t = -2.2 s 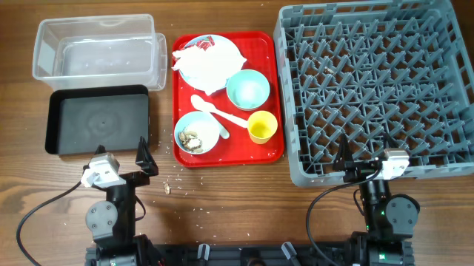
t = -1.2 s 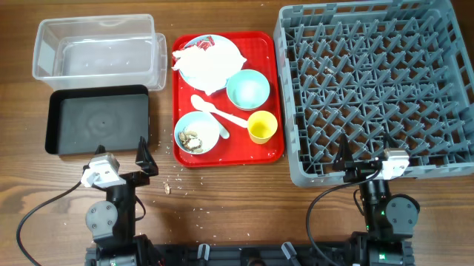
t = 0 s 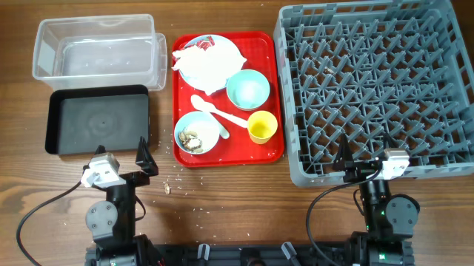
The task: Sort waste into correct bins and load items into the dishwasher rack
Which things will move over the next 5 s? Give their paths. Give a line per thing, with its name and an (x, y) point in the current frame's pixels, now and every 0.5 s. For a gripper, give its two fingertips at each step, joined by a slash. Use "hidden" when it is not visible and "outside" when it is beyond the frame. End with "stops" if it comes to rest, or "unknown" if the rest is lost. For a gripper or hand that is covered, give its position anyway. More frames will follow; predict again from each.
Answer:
crumpled white napkin: (210, 66) (210, 66) (210, 66) (210, 66) (217, 67) (205, 48) (158, 35) (115, 51) (122, 58) stops
red wrapper: (201, 46) (201, 46) hidden hidden (213, 44) hidden hidden hidden hidden (82, 59) (82, 59)
robot's left gripper: (103, 146)/(141, 139) (106, 129)/(148, 131) (127, 16)/(166, 16) (201, 31)/(230, 41) (188, 50)/(216, 60) (212, 56)/(212, 56) (132, 7)/(132, 7) (93, 50)/(112, 39) (149, 41)/(177, 37) (220, 87)/(245, 89) (246, 120)/(267, 125)
robot's right gripper: (344, 136)/(384, 135) (343, 131)/(387, 123) (338, 82)/(378, 73) (325, 93)/(359, 88) (325, 93)/(359, 88) (325, 93)/(359, 89) (325, 93)/(359, 89) (325, 93)/(358, 89) (325, 92)/(358, 89) (325, 92)/(358, 90) (324, 96)/(357, 94)

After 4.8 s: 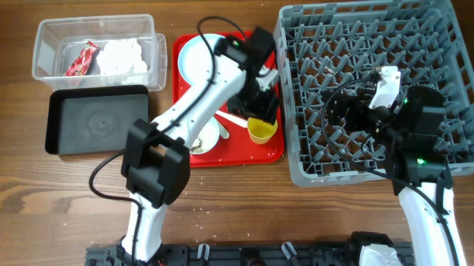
yellow cup: (262, 126) (268, 128) (261, 91) (260, 63) (276, 66) (290, 61) (303, 69) (321, 139) (315, 155) stops
robot's left gripper: (250, 117)/(274, 123) (249, 118)/(263, 122) (253, 115)/(253, 115) (249, 69)/(249, 69) (261, 75)/(261, 75) (248, 76)/(255, 72) (203, 51)/(219, 52) (193, 29)/(211, 31) (192, 32)/(212, 34) (197, 60)/(213, 57) (212, 121)/(230, 119)
robot's right gripper: (325, 93)/(357, 91) (324, 96)/(357, 94) (320, 91)/(350, 89) (271, 89)/(277, 70) (269, 86)/(273, 67) (290, 73)/(292, 63) (300, 76)/(312, 78) (319, 140)/(341, 145) (306, 148)/(342, 156) (288, 87)/(322, 90) (291, 88)/(326, 90)

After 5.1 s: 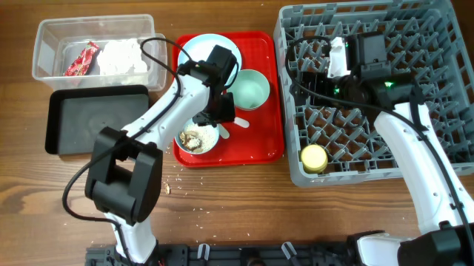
light blue bowl: (197, 132) (195, 131) (171, 118) (123, 100) (96, 96) (87, 89) (118, 78) (198, 118) (215, 127) (216, 126) (247, 94)
rice and food scraps: (196, 137) (194, 137) (168, 123) (120, 110) (98, 122) stops
robot's left gripper: (212, 122)/(228, 120) (217, 127)/(221, 127) (205, 107)/(205, 107) (131, 86)/(131, 86) (87, 89)/(87, 89) (77, 83)/(77, 83) (106, 68)/(106, 68) (231, 119)/(231, 119) (171, 91)/(187, 83) (133, 82)/(148, 71) (133, 82)/(148, 71)
robot's right gripper: (292, 90)/(326, 92) (292, 91)/(326, 93) (292, 91)/(326, 93) (292, 92)/(326, 94) (292, 94)/(327, 96) (292, 93)/(327, 95) (292, 93)/(326, 93) (289, 89)/(324, 89) (250, 96)/(280, 91) (232, 125)/(244, 123) (243, 119)/(244, 119)

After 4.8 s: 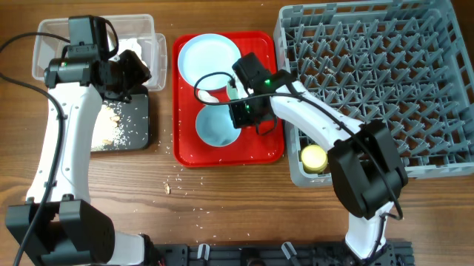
light blue bowl: (218, 125) (291, 48) (331, 16) (316, 35) (301, 53) stops
mint green bowl: (248, 89) (248, 89) (248, 89) (248, 89) (248, 89) (247, 90) (243, 92) (311, 74) (346, 69) (326, 86) (316, 102)
white plastic fork: (228, 112) (228, 112) (228, 112) (228, 112) (228, 112) (228, 115) (226, 120) stops
robot's left gripper: (133, 82)/(148, 71) (132, 78)/(147, 66) (132, 74)/(147, 63) (131, 74)/(147, 62) (131, 74)/(147, 62) (131, 74)/(147, 62) (129, 77)/(150, 61) (127, 77)/(152, 59) (126, 71)/(151, 53) (123, 65)/(151, 45) (124, 67)/(151, 47)
robot's right gripper: (237, 123)/(237, 123) (322, 34)/(322, 34) (341, 11)/(341, 10) (312, 25)/(325, 14) (268, 25)/(290, 10) (245, 95)/(271, 98) (261, 108)/(261, 108) (356, 64)/(356, 64) (354, 61)/(354, 61) (323, 74)/(328, 69) (250, 67)/(287, 48)

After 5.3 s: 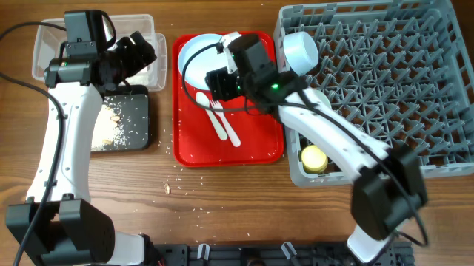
light blue plate: (210, 62) (210, 62) (217, 59) (306, 36) (345, 42) (346, 50) stops
white plastic fork: (226, 123) (226, 123) (228, 128) (230, 131) (230, 131) (230, 131) (230, 131) (232, 130) (234, 130) (336, 94) (337, 130)
robot's left gripper: (124, 69)/(152, 49) (112, 71)/(143, 49) (98, 73)/(130, 50) stops
robot's right gripper: (207, 80)/(233, 71) (234, 73)/(249, 77) (239, 82)/(240, 82) (370, 8)/(370, 8) (393, 15)/(393, 15) (336, 35)/(373, 14) (223, 77)/(248, 70) (218, 116)/(230, 111) (223, 117)/(223, 117) (330, 61)/(331, 61) (330, 97)/(350, 94)

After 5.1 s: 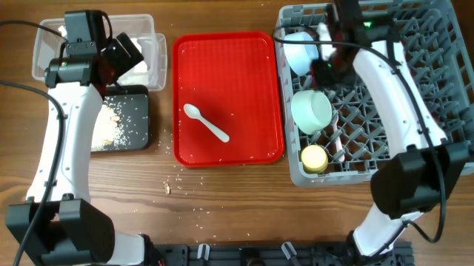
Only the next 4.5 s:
white plastic spoon: (206, 123) (206, 123) (209, 122) (316, 99) (344, 115) (345, 126) stops
robot's right gripper: (311, 83)/(332, 79) (191, 130)/(203, 115) (203, 123)/(206, 119) (286, 76)/(288, 75) (343, 114)/(349, 114) (339, 64)/(386, 62) (343, 56)/(394, 50) (340, 96)/(385, 85) (332, 138)/(373, 130) (333, 140)/(375, 132)

